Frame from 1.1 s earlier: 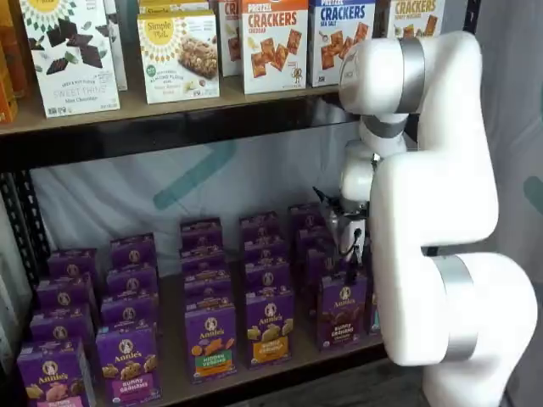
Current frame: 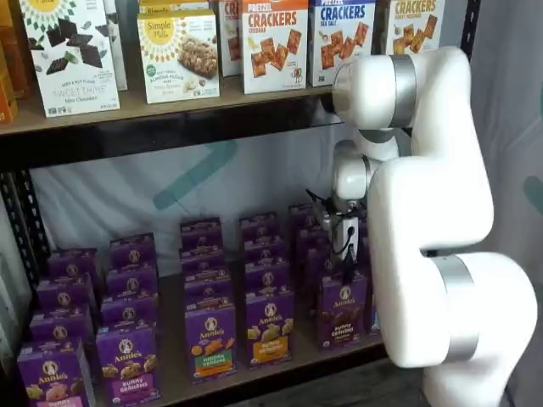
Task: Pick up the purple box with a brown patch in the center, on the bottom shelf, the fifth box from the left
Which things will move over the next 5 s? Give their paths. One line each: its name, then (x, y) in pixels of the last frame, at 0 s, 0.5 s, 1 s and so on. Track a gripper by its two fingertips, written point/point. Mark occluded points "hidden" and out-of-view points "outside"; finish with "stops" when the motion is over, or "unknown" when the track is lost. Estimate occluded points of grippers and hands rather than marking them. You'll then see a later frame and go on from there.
robot gripper: (347, 283)/(339, 265) (349, 288)/(341, 270) (350, 294)/(342, 276) (351, 299)/(344, 282) (348, 301)/(342, 284) stops

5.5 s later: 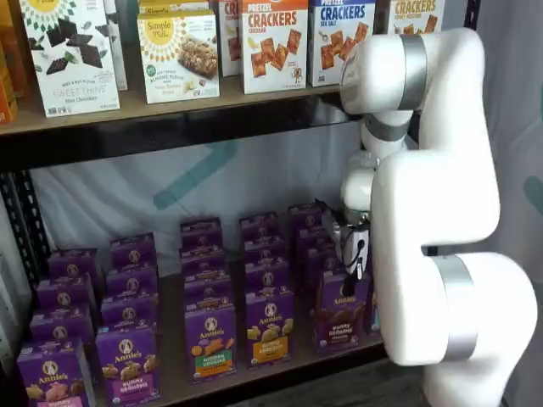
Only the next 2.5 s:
purple chocolate Bunny Grahams box: (341, 311) (346, 308) (353, 308) (356, 305) (356, 297) (356, 289)
robot gripper: (348, 296)/(344, 286) (354, 291)/(350, 281) (361, 290)/(356, 280) (367, 286)/(362, 276) (367, 280)/(362, 270) (367, 270)/(363, 260)

